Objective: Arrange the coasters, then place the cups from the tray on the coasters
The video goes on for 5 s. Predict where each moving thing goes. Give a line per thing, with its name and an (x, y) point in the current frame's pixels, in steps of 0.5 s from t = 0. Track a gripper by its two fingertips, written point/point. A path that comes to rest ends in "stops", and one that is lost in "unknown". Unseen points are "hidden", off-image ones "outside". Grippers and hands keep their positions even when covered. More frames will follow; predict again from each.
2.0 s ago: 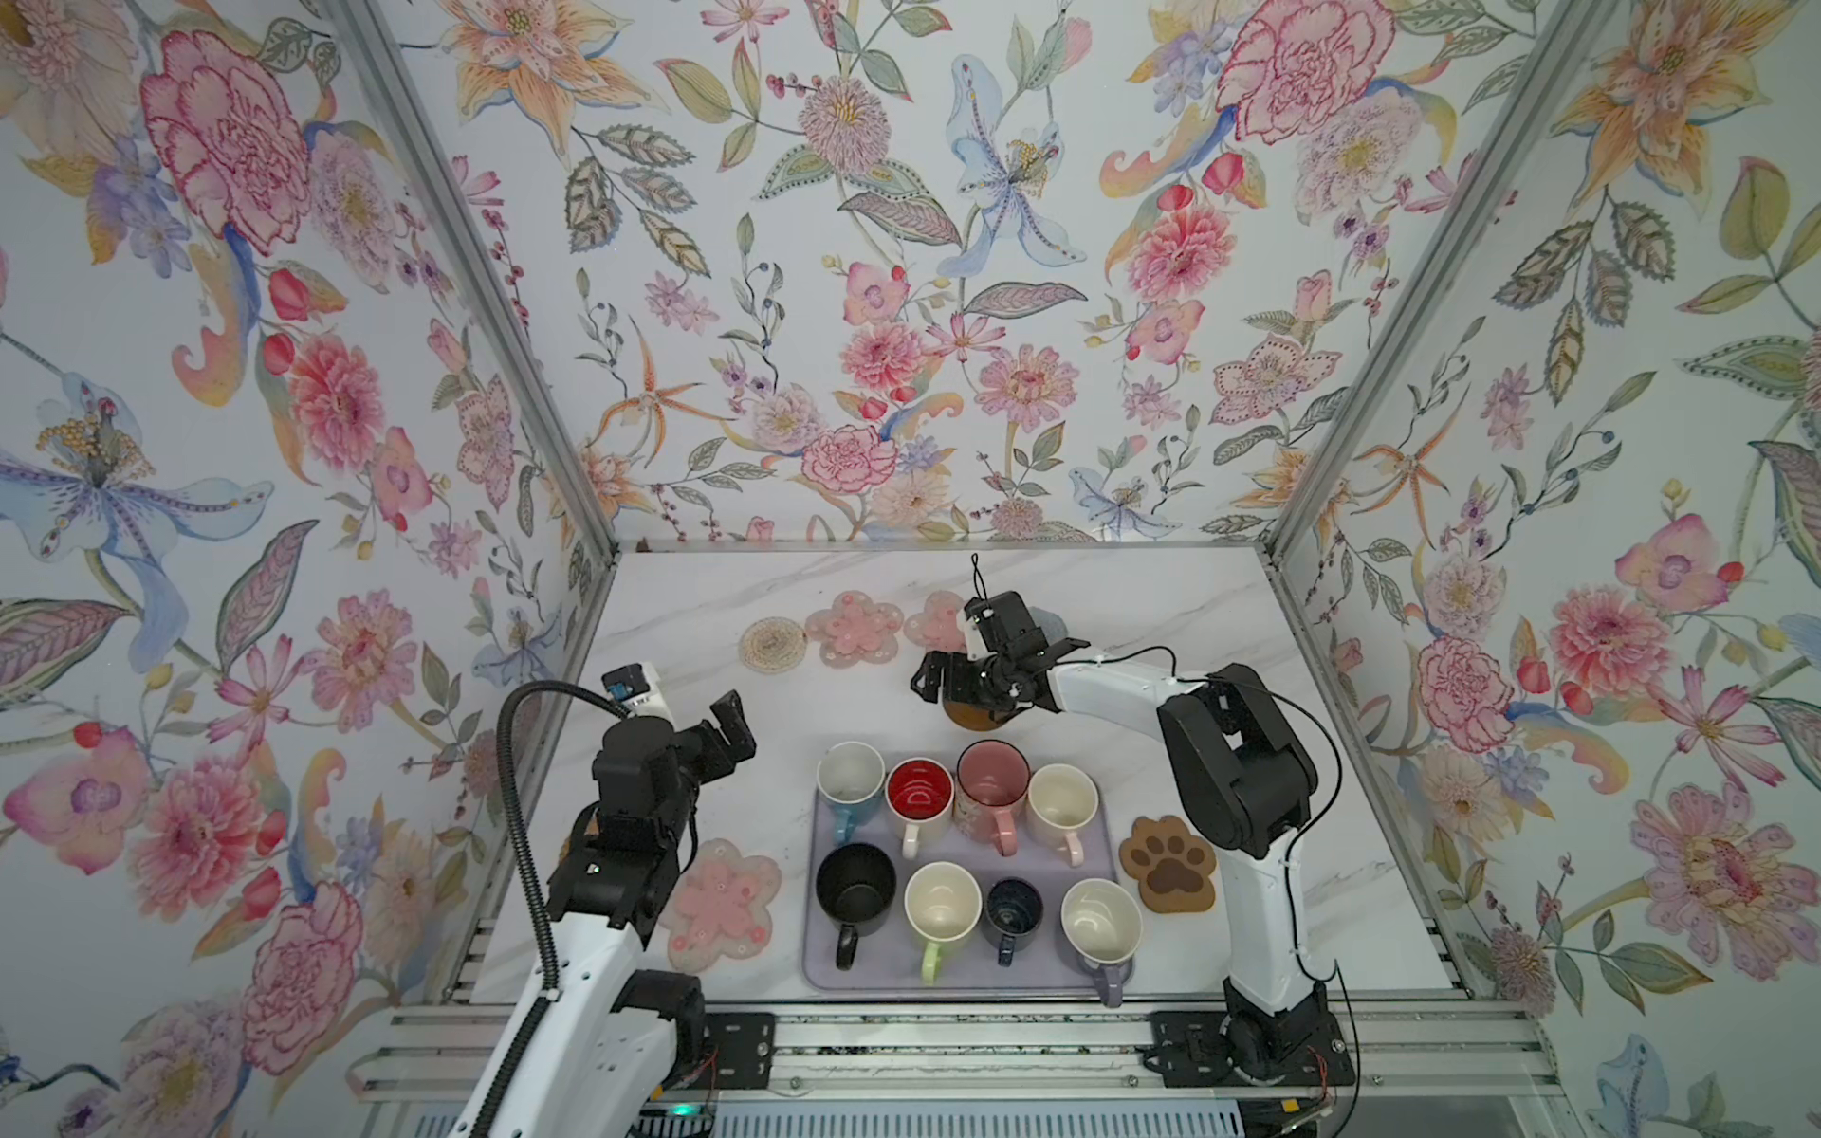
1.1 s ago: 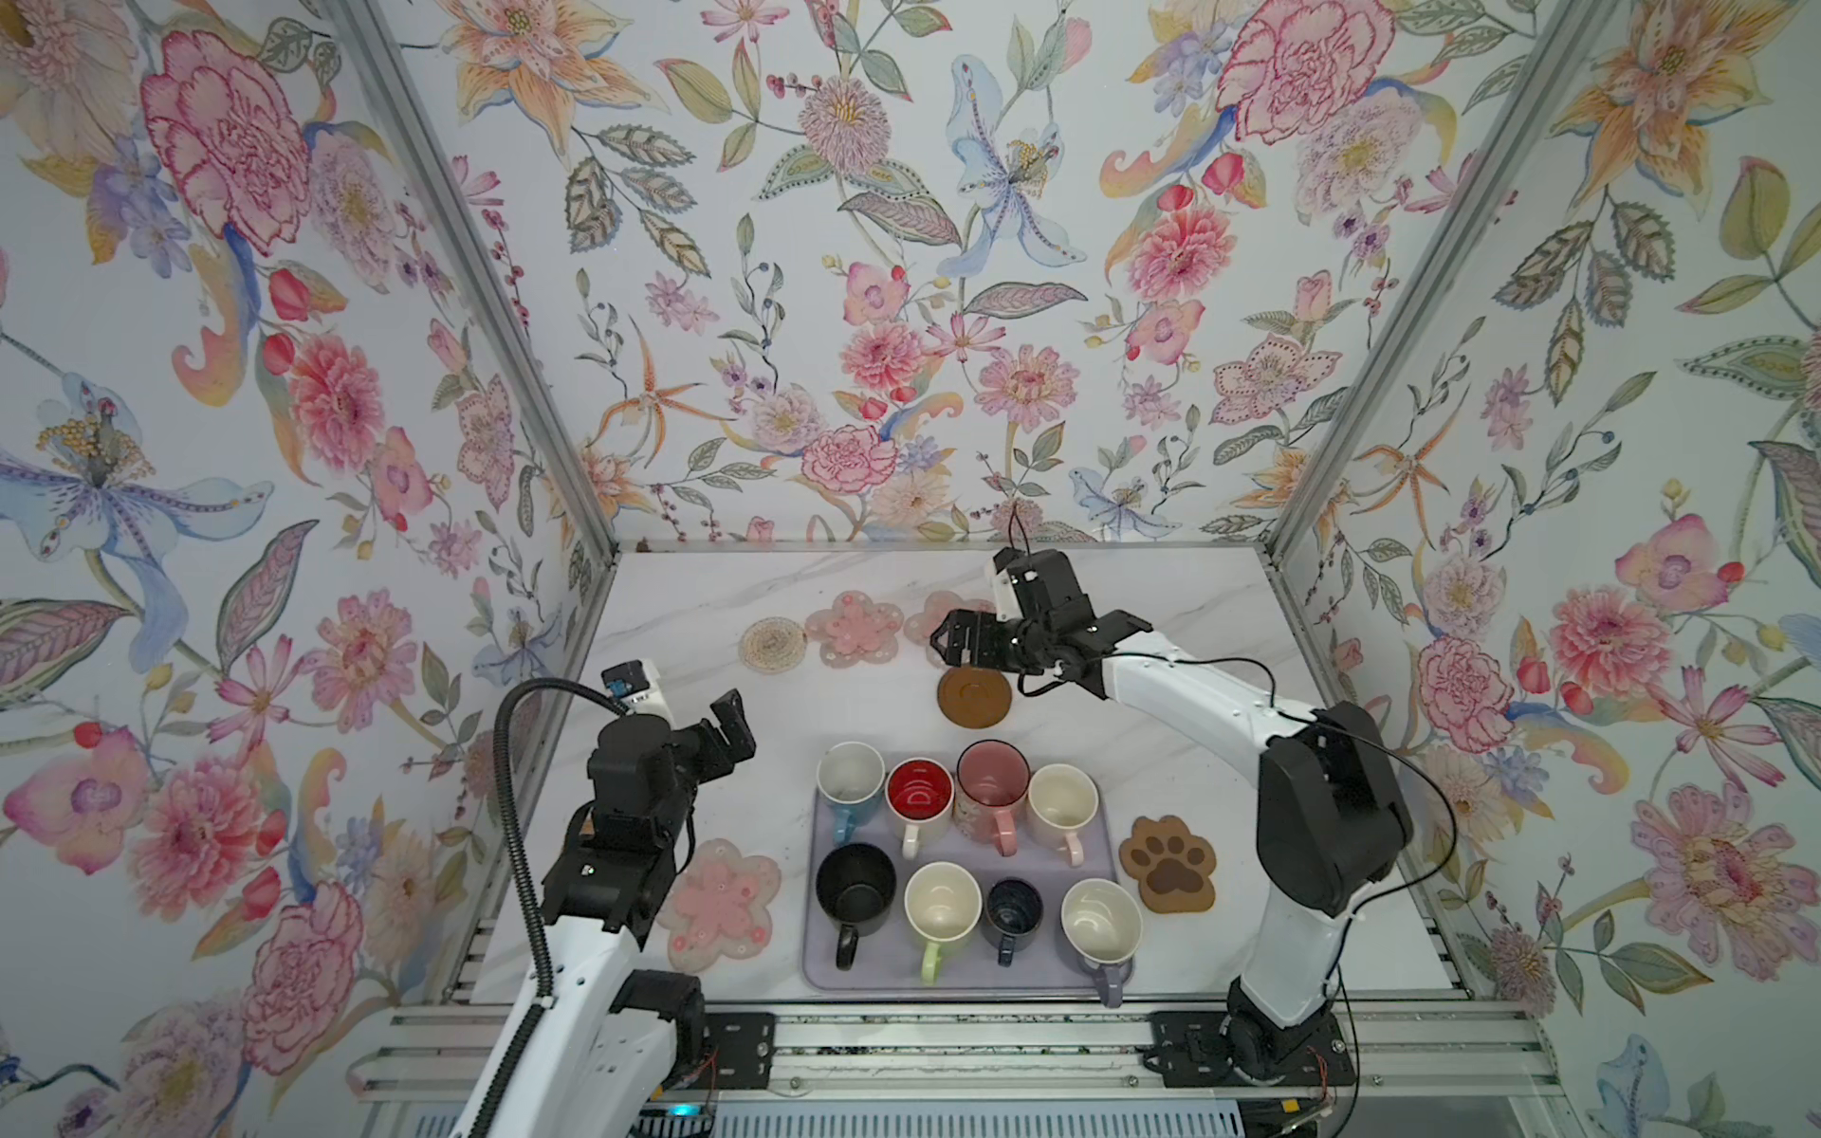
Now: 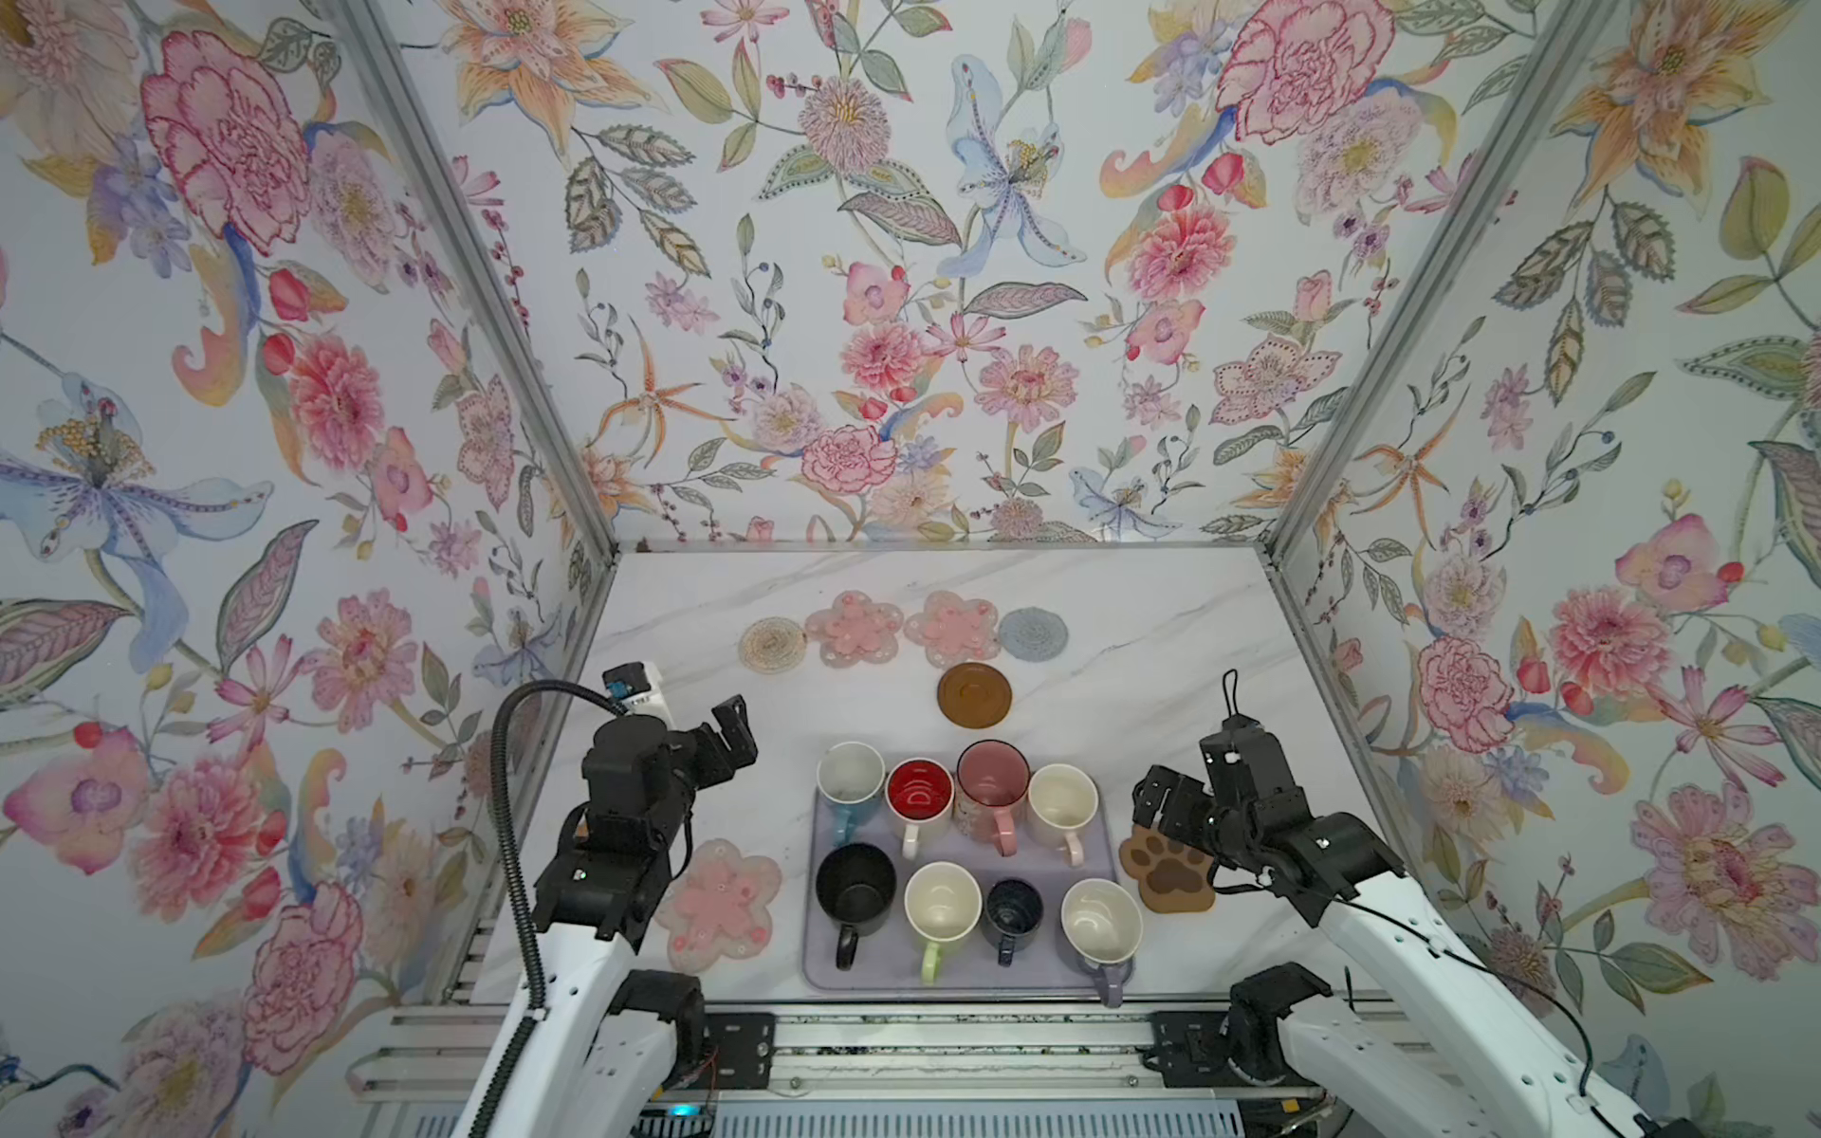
brown paw-shaped coaster: (1167, 865) (1167, 865) (1164, 862) (1158, 851) (1150, 827) (1143, 797) (1136, 777) (1134, 765) (1133, 754) stops
right gripper: (1135, 794)/(1155, 768) (1144, 845)/(1164, 819) (1141, 862)/(1164, 836) (1118, 851)/(1141, 831) (1108, 824)/(1130, 805) (1109, 794)/(1132, 774) (1098, 777)/(1121, 757) (1108, 767)/(1130, 745) (1123, 757)/(1146, 734) (1138, 748)/(1161, 723) (1128, 742)/(1153, 716)

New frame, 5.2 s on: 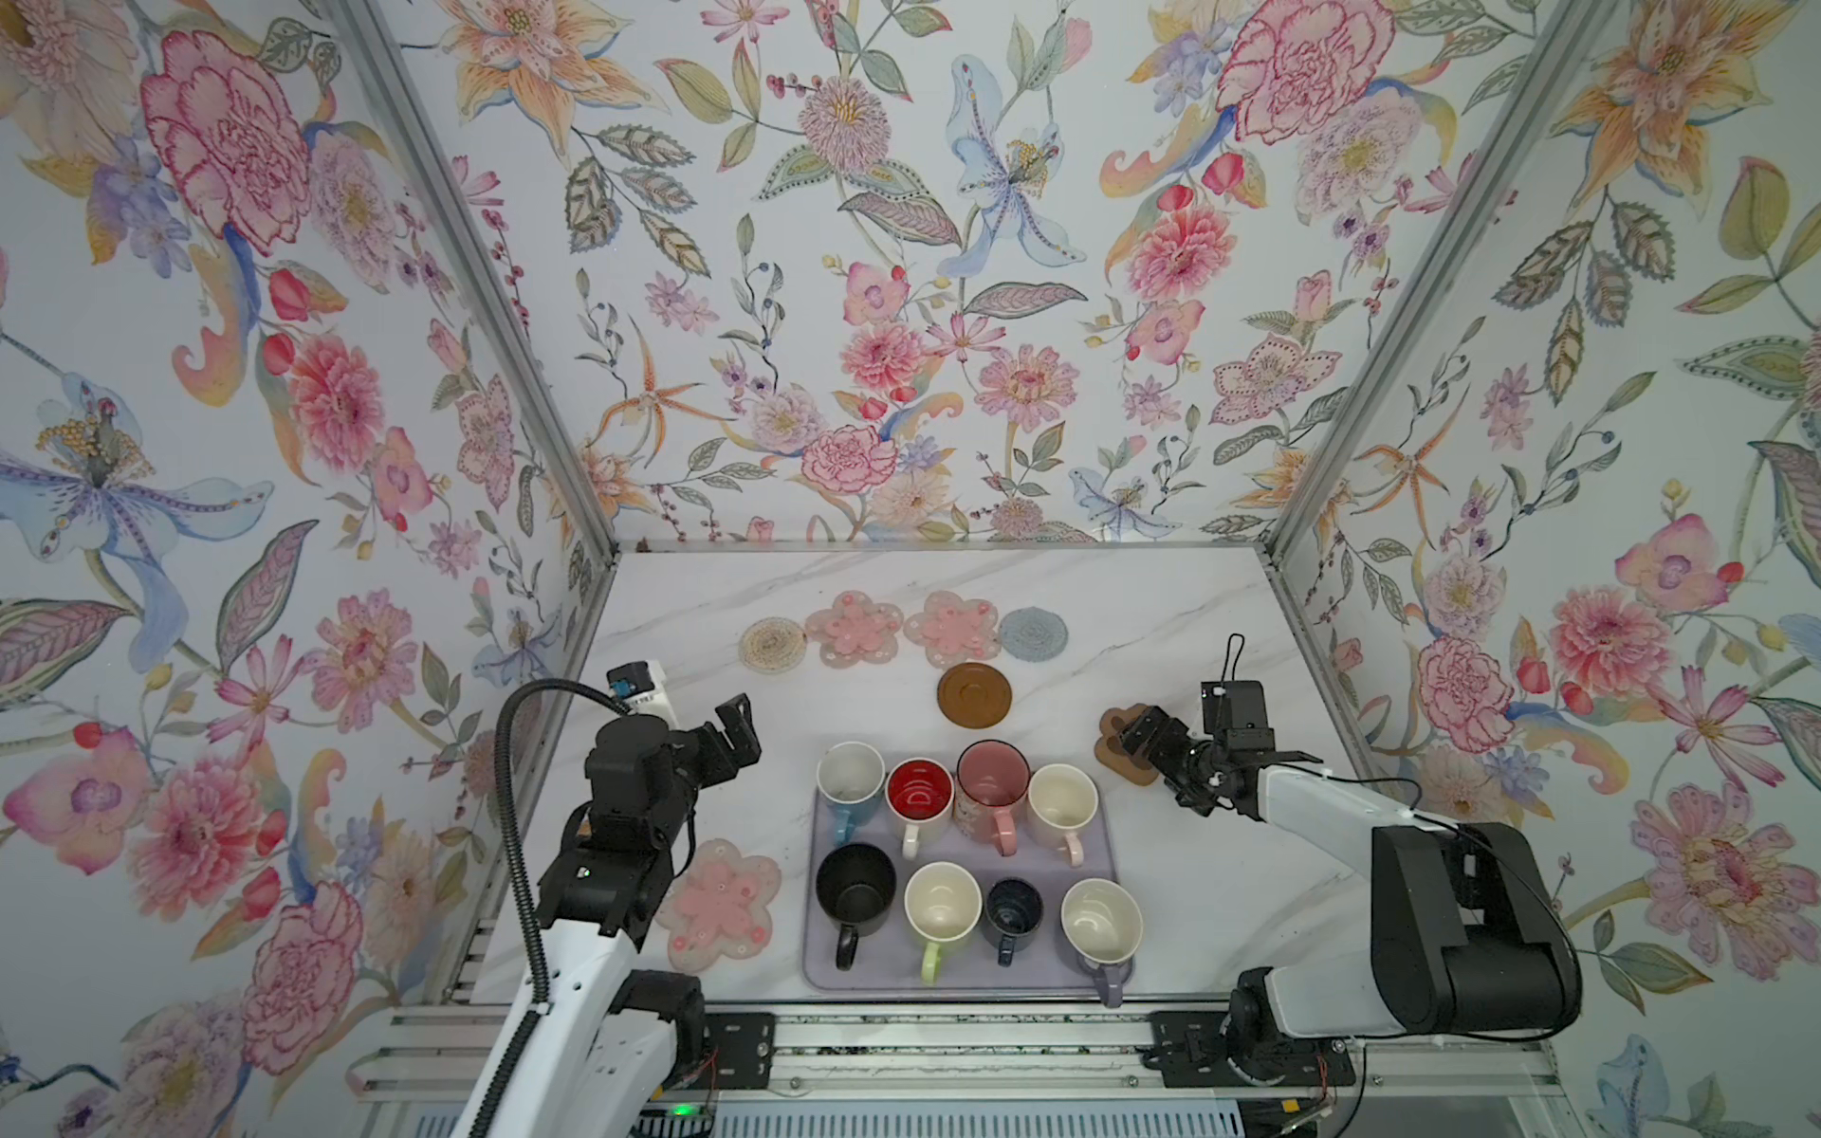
brown paw-shaped coaster: (1132, 743) (1124, 734) (1104, 717) (1091, 702) (1082, 689) (1073, 677) (1073, 673) (1073, 671) (1071, 674) (1067, 683) (1063, 690)
right gripper: (1124, 737)/(1149, 711) (1110, 717)/(1135, 691) (1084, 697)/(1110, 674) (1072, 682)/(1097, 658) (1067, 670)/(1089, 643) (1061, 657)/(1081, 629) (1081, 649)/(1099, 621) (1079, 635)/(1096, 607) (1050, 627)/(1069, 599) (1024, 632)/(1041, 603) (1049, 633)/(1068, 605)

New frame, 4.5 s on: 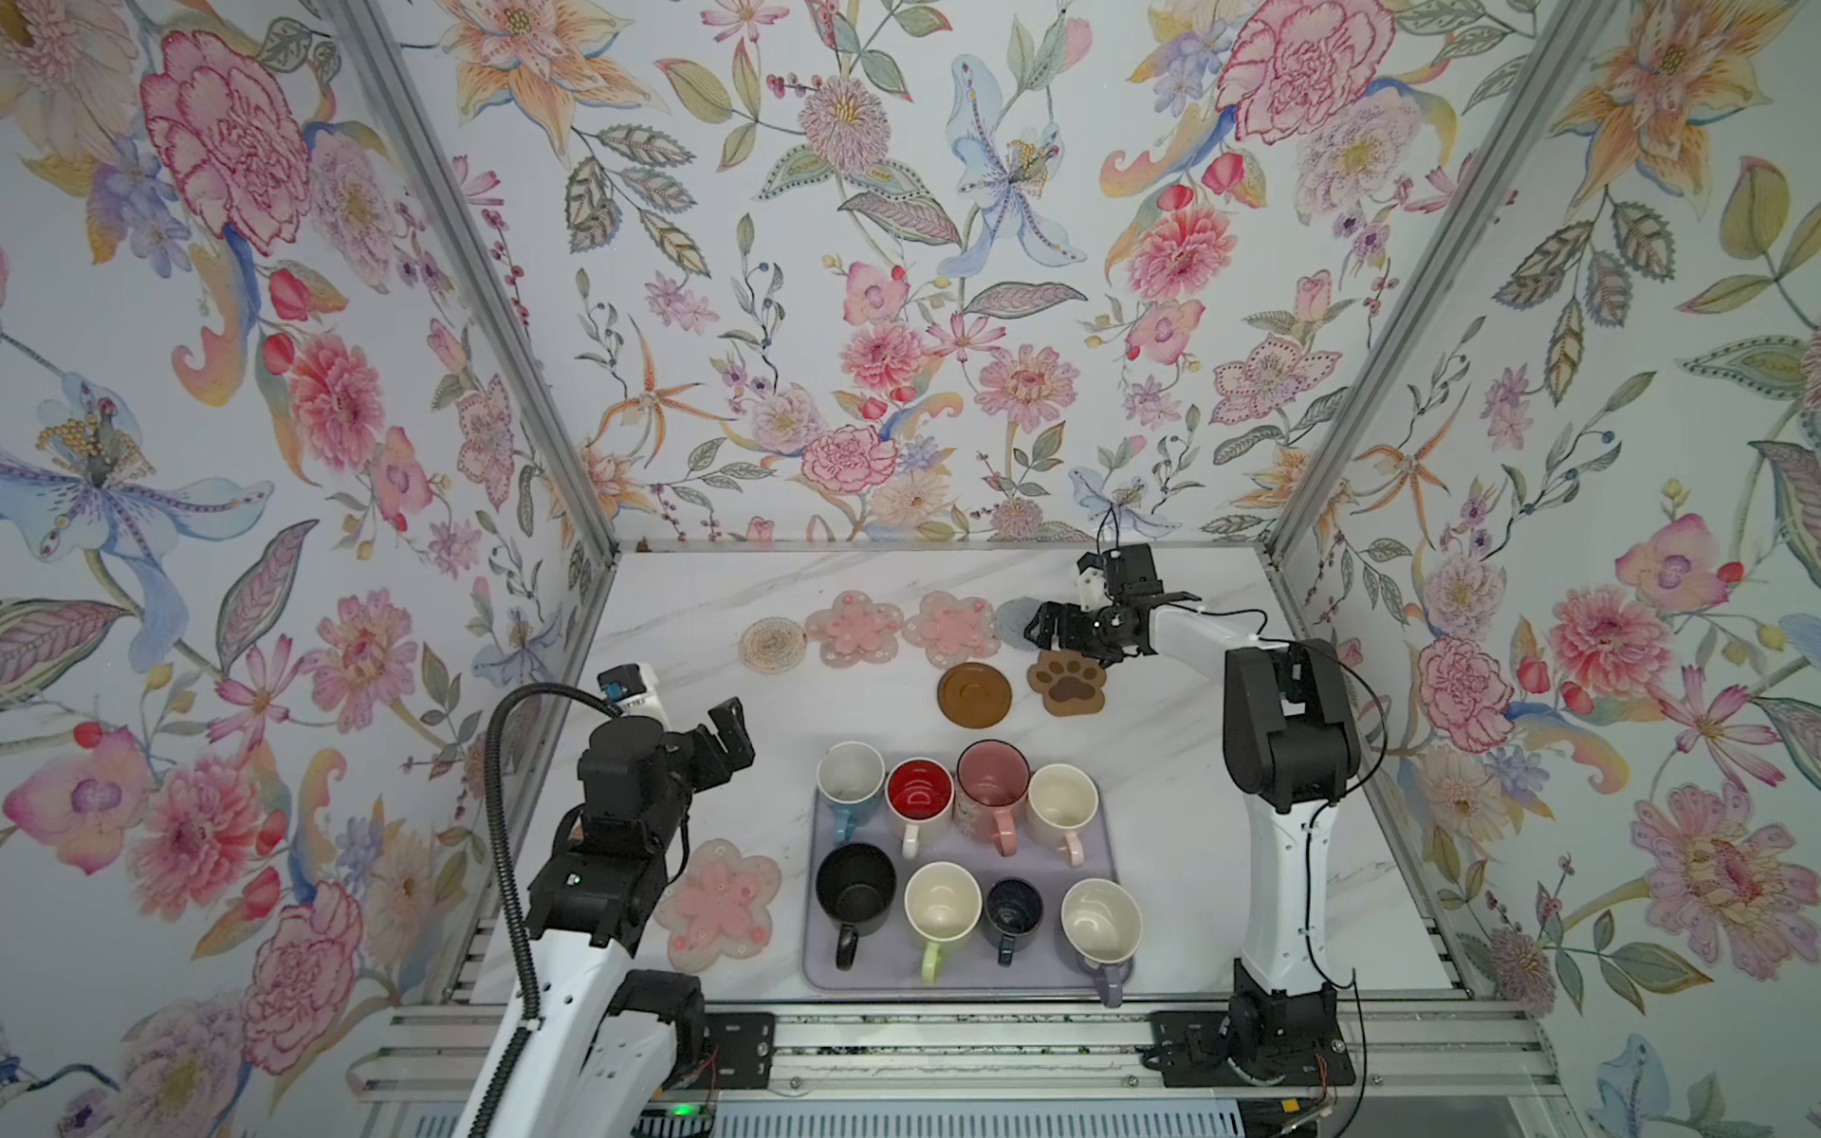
left gripper: (714, 706)/(737, 697) (712, 706)/(735, 697) (711, 706)/(734, 697) (711, 706)/(734, 697) (711, 712)/(734, 703) (711, 718)/(734, 713) (711, 732)/(730, 733) (712, 756)/(730, 763) (716, 788)/(737, 800) (728, 788)/(752, 802) (734, 780)/(760, 794)
right gripper: (1024, 632)/(1041, 603) (1049, 633)/(1068, 605) (1069, 658)/(1089, 629) (1066, 686)/(1086, 657) (1046, 686)/(1066, 660) (1035, 685)/(1052, 657) (1064, 678)/(1084, 654) (1089, 677)/(1112, 654) (1105, 684)/(1131, 662) (1113, 692)/(1139, 671) (1115, 694)/(1141, 674)

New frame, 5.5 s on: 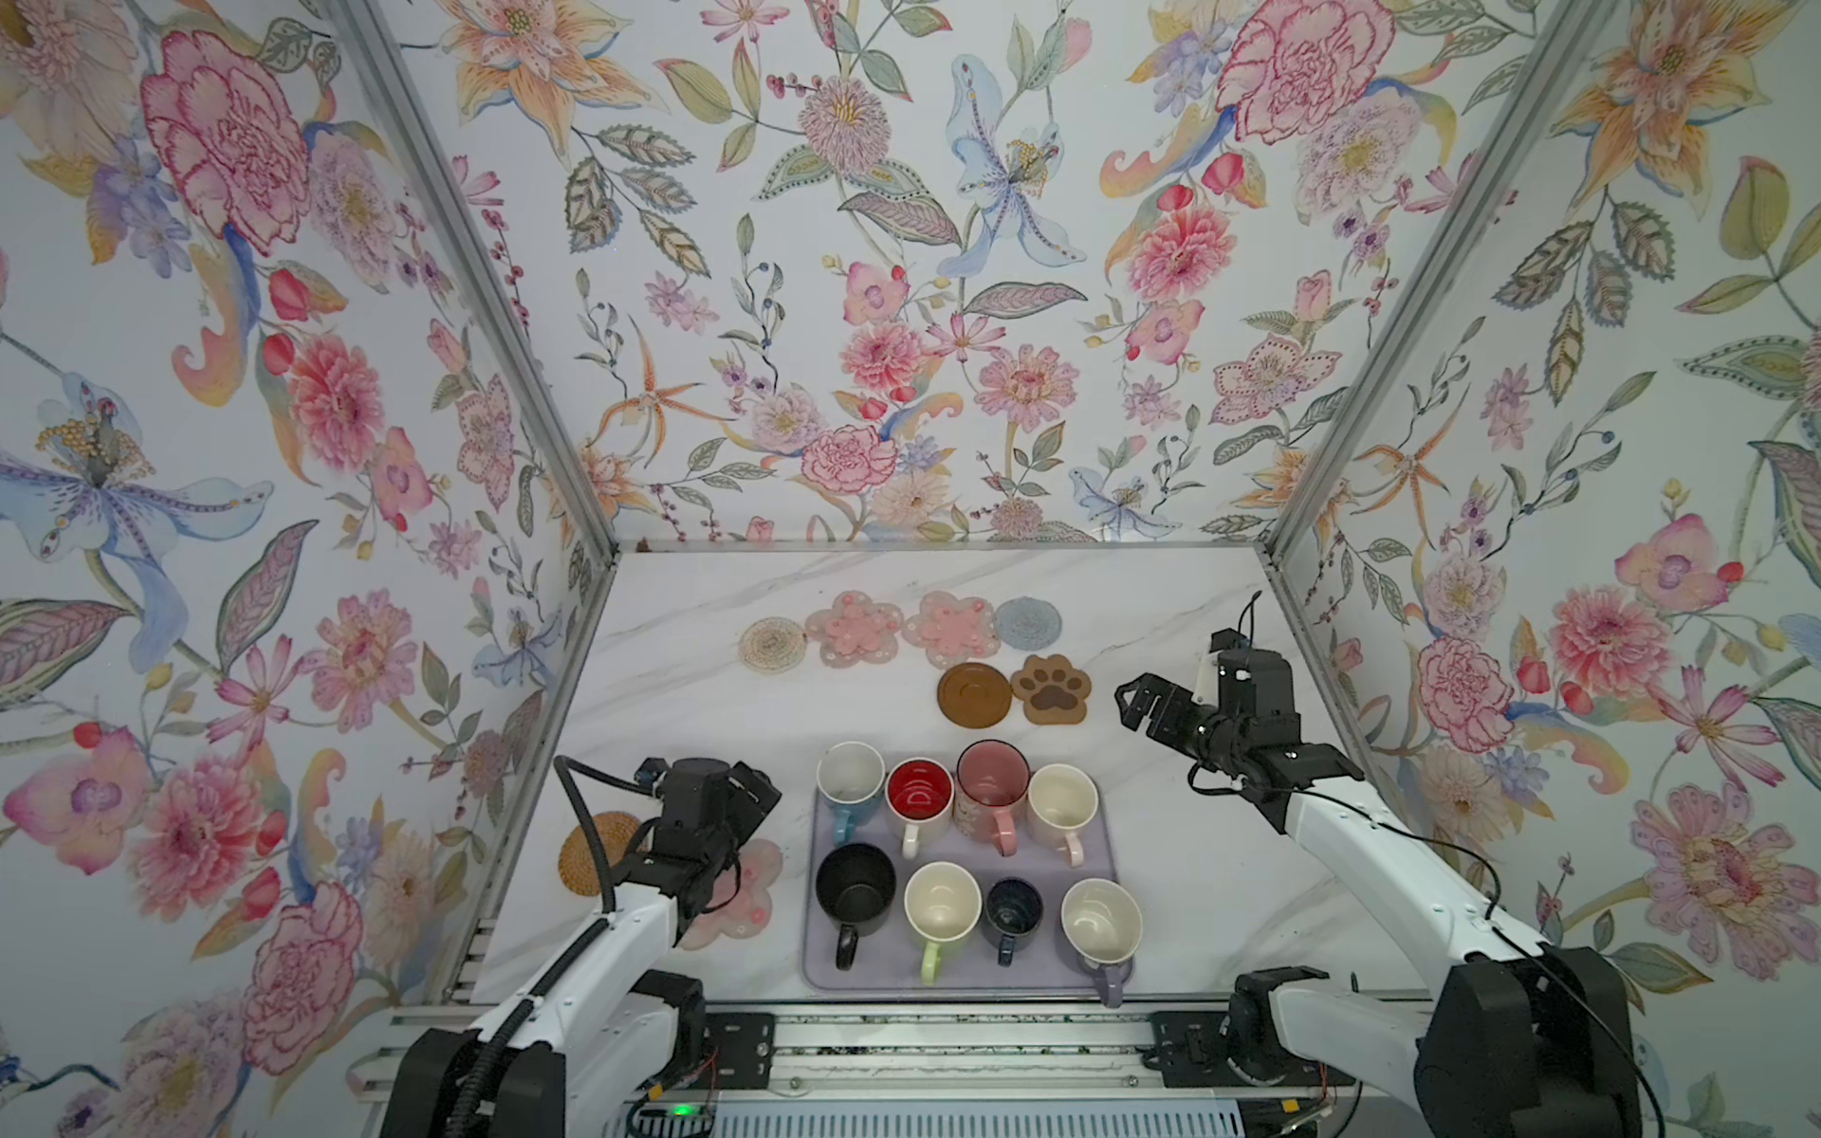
pink flower-shaped coaster: (720, 888) (725, 859) (728, 834) (730, 824) (733, 815) (737, 805) (740, 794) (748, 779) (758, 756) stops
left gripper: (740, 765)/(765, 777) (749, 739)/(773, 753) (749, 697)/(769, 712) (730, 740)/(750, 756) (719, 774)/(740, 791) (724, 775)/(746, 791) (728, 776)/(753, 791) (733, 767)/(761, 781) (743, 742)/(769, 756) (736, 721)/(755, 733) (711, 701)/(724, 699)

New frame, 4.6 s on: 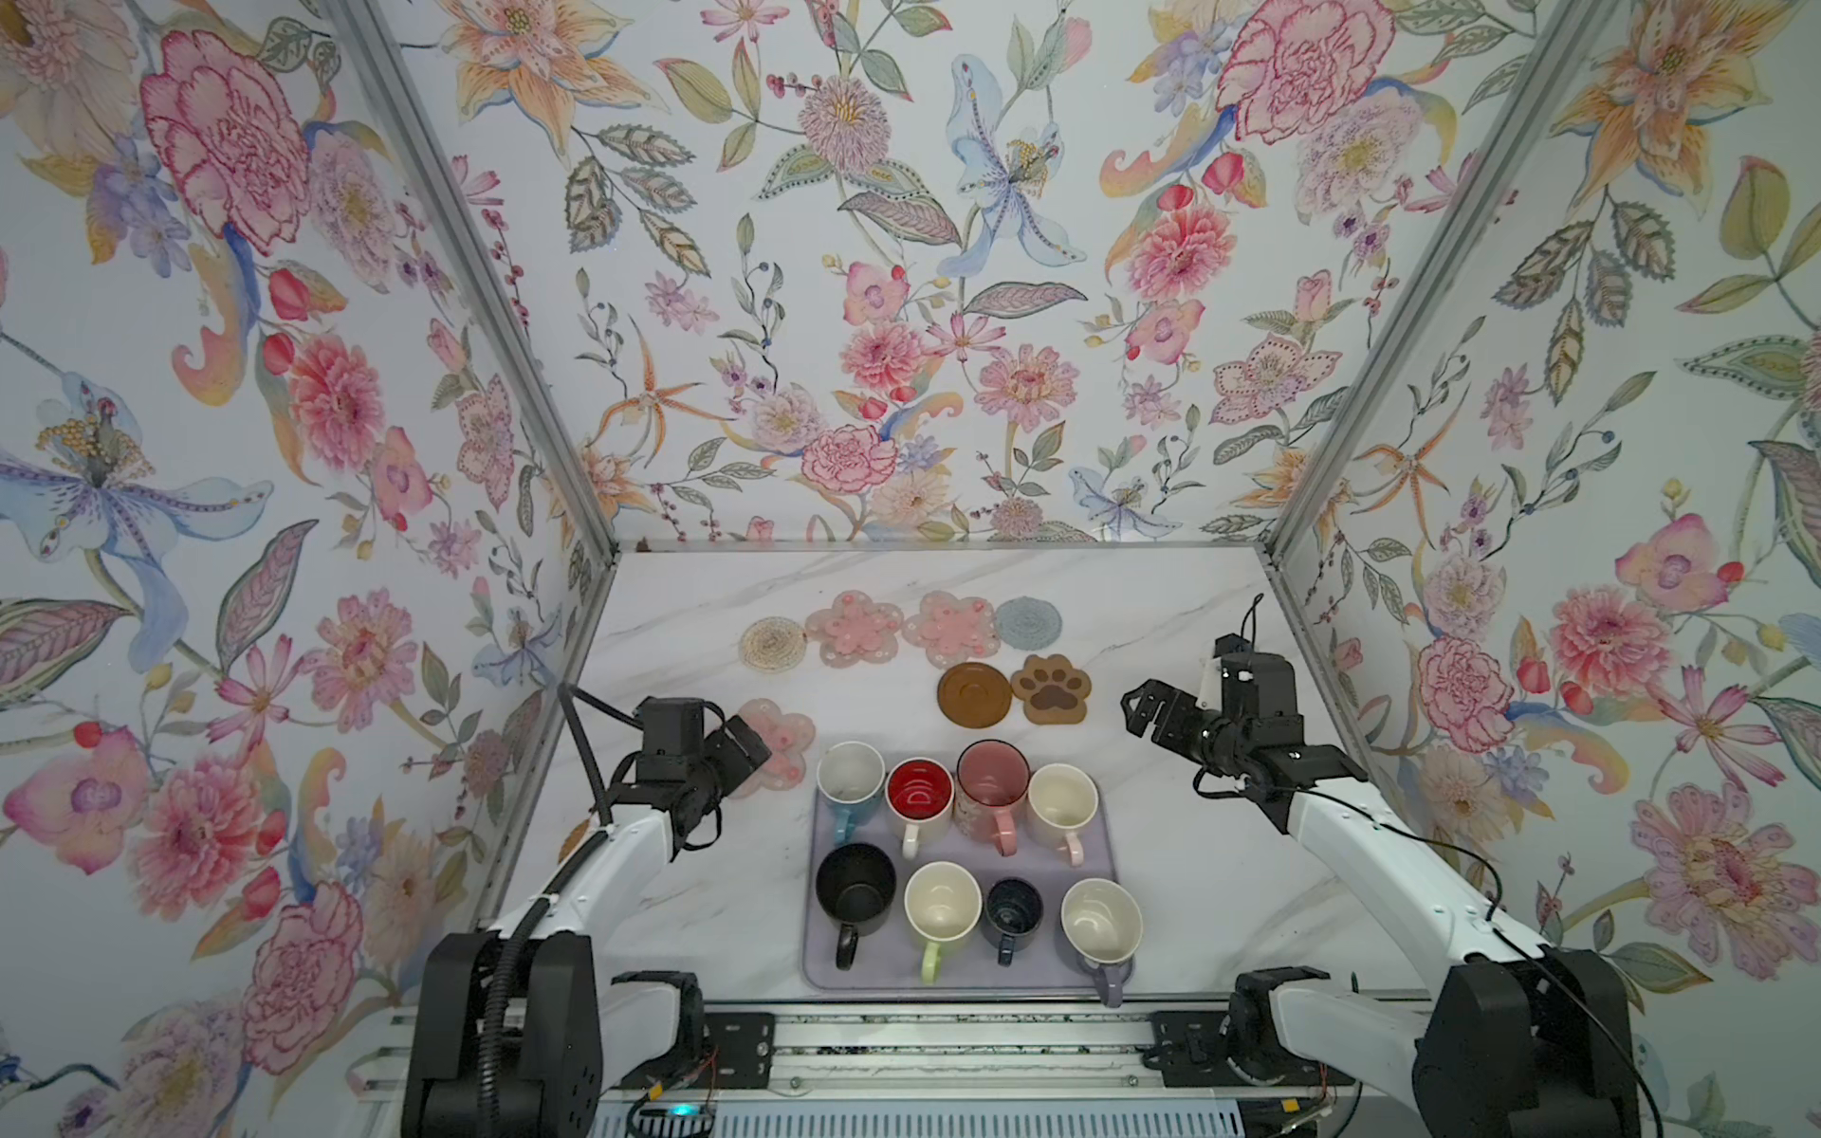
pink flower-shaped coaster: (763, 745) (763, 745) (763, 745) (765, 745) (773, 745) (786, 745) (794, 745) (801, 735) stops
left gripper: (734, 717)/(751, 728) (706, 697)/(717, 691) (717, 700)/(731, 694) (727, 695)/(738, 690) (733, 692)/(747, 691) (746, 701)/(765, 710) (760, 725)/(780, 740) (776, 720)/(797, 734) (782, 717)/(805, 731) (781, 703)/(797, 710) (788, 687)/(801, 681)

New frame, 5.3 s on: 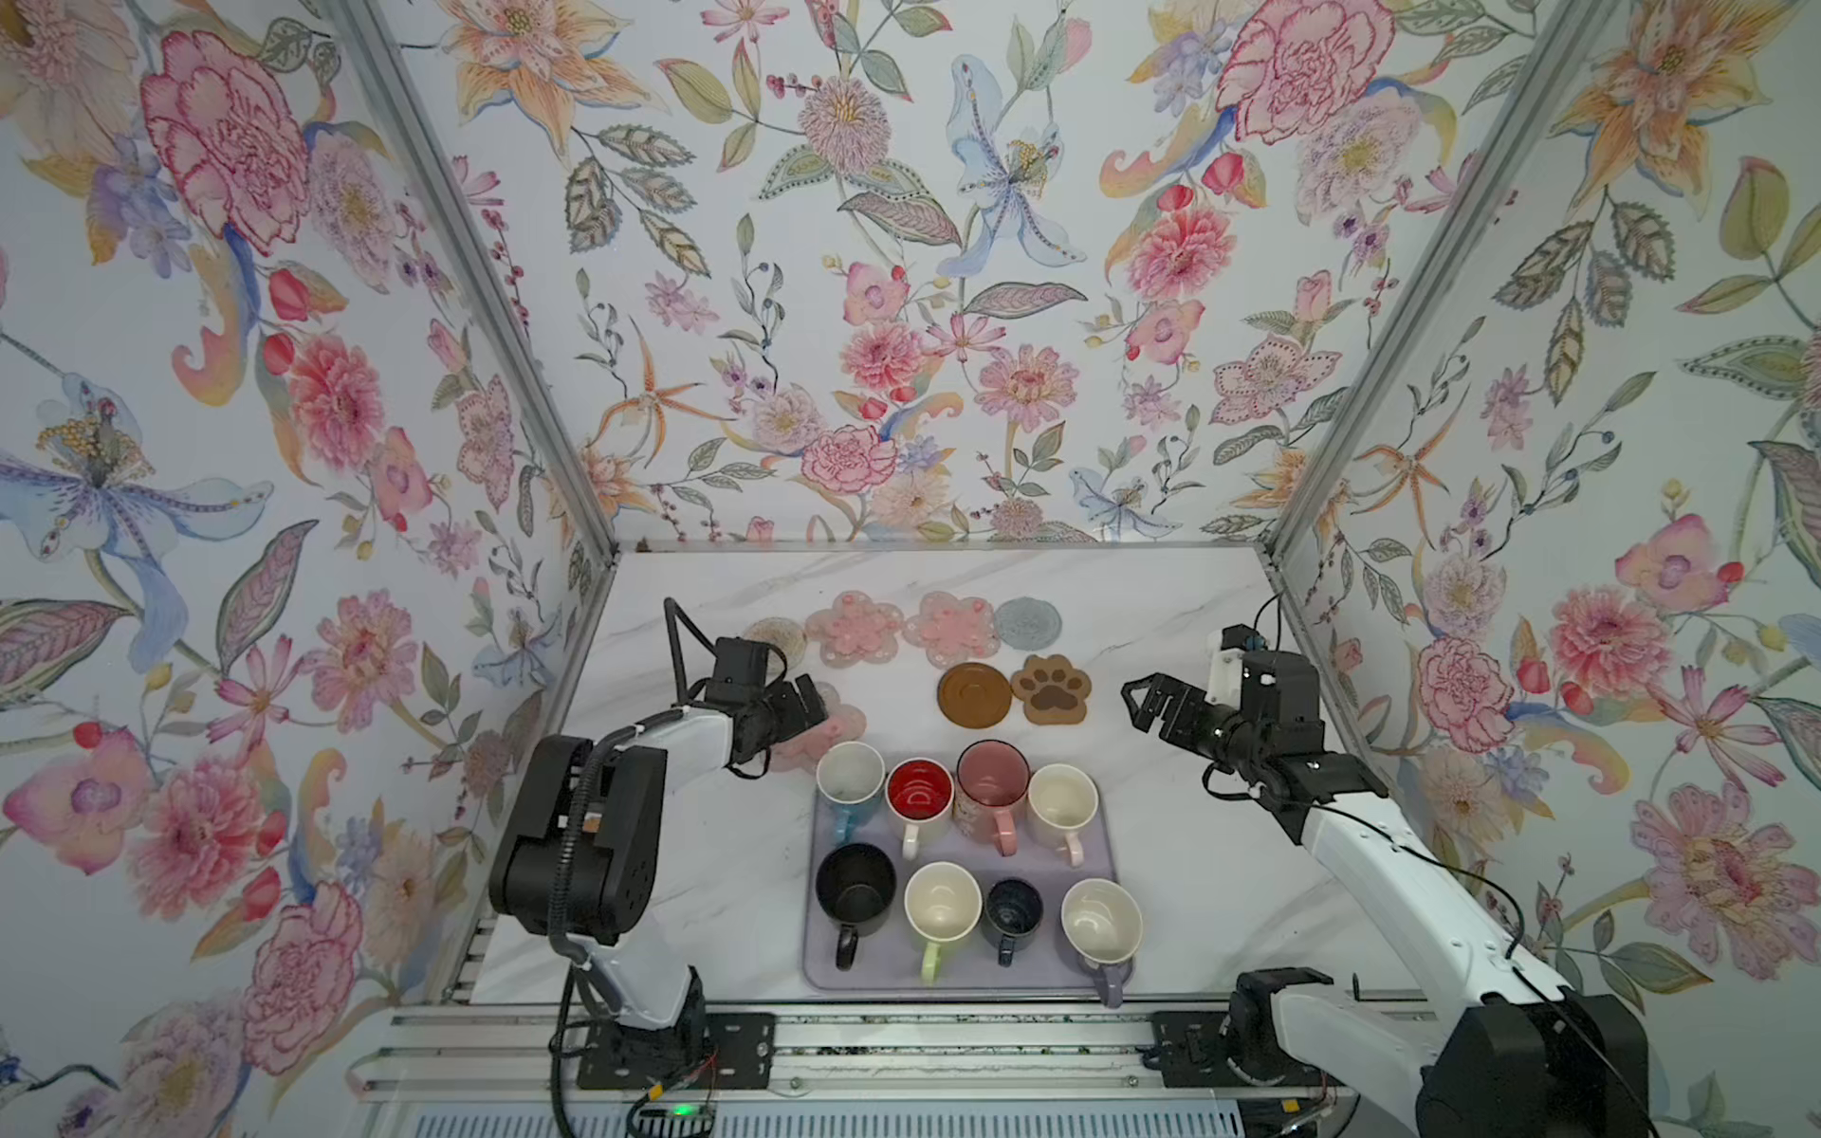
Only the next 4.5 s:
pink flower-shaped coaster: (817, 725) (843, 720) (868, 717) stops
left gripper: (797, 680)/(808, 674) (825, 675)/(840, 681) (851, 669)/(868, 684) (865, 663)/(882, 677) (848, 649)/(862, 643) (761, 691)/(777, 697) (679, 733)/(697, 748) (646, 750)/(668, 767) (640, 746)/(665, 763) (654, 731)/(678, 749)

